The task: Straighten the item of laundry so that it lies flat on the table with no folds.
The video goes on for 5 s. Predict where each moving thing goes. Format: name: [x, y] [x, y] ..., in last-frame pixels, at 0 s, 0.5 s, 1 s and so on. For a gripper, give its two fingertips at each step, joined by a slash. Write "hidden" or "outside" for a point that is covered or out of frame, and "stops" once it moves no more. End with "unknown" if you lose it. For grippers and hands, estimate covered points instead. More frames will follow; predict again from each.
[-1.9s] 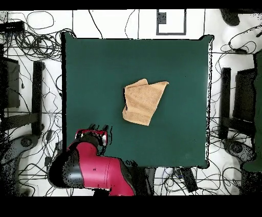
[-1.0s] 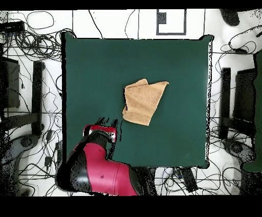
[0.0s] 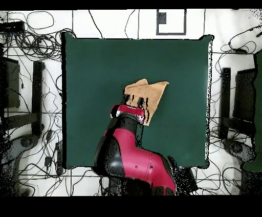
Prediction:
gripper: [133, 95]/[143, 97] [128, 93]/[138, 94] [124, 99]/[133, 100] [129, 100]/[138, 102] [133, 100]/[141, 102] [135, 99]/[143, 100] [136, 96]/[144, 97] [142, 95]/[150, 96] [151, 92]/[160, 93] [156, 91]/[164, 92] [146, 92]/[154, 93]

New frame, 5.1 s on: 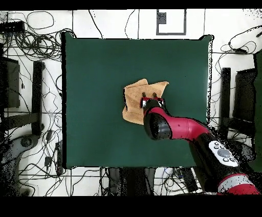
orange towel: [142, 101] [142, 101] [142, 101] [142, 101] [142, 101] [142, 101] [135, 99] stops
gripper: [145, 92]/[153, 93] [141, 95]/[149, 95] [151, 97]/[160, 98] [161, 97]/[169, 98] [159, 96]/[166, 98] [151, 93]/[157, 96] [142, 95]/[149, 96] [140, 95]/[147, 96] [136, 95]/[144, 96] [138, 98]/[146, 99] [143, 101]/[151, 102]

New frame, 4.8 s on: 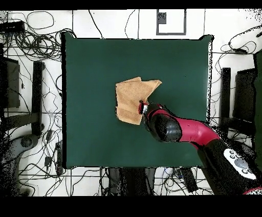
orange towel: [133, 99] [133, 99] [133, 99] [133, 99] [133, 99] [133, 99] [135, 100] [145, 107] [168, 116] [182, 120] [166, 113]
gripper: [142, 100]/[149, 101] [143, 101]/[151, 102] [142, 100]/[150, 101] [141, 100]/[148, 101] [139, 101]/[146, 102] [140, 99]/[140, 99] [141, 100]/[141, 100] [154, 108]/[154, 108] [188, 123]/[188, 123] [198, 128]/[198, 128] [175, 120]/[175, 120]

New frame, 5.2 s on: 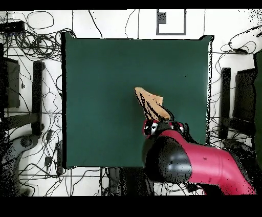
orange towel: [153, 107] [147, 113] [143, 118] [142, 119] [142, 120] [142, 120] [142, 121] [140, 124] [138, 125] stops
gripper: [165, 118]/[165, 118] [146, 117]/[146, 117] [124, 121]/[124, 121] [124, 132]/[124, 132] [127, 136]/[128, 136] [121, 135]/[130, 138] [131, 133]/[139, 137] [137, 130]/[145, 135] [138, 129]/[147, 135] [136, 124]/[145, 129] [138, 118]/[146, 123]

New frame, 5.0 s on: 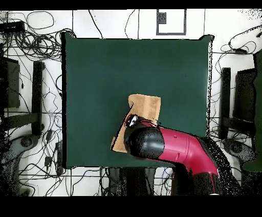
gripper: [138, 118]/[146, 123] [138, 105]/[146, 109] [132, 94]/[140, 97] [133, 93]/[140, 96] [135, 98]/[142, 101] [126, 96]/[134, 99] [124, 97]/[131, 99] [128, 98]/[135, 100] [132, 100]/[140, 102] [138, 97]/[146, 99] [142, 96]/[150, 99]

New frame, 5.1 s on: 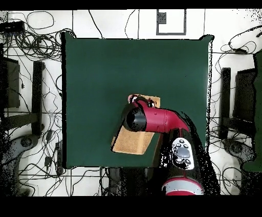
gripper: [142, 95]/[150, 98] [137, 91]/[145, 94] [128, 92]/[136, 94] [120, 99]/[128, 101] [129, 98]/[137, 100] [137, 94]/[145, 97] [138, 93]/[147, 96] [143, 93]/[151, 96] [144, 91]/[152, 94] [136, 93]/[144, 96] [134, 98]/[142, 101]

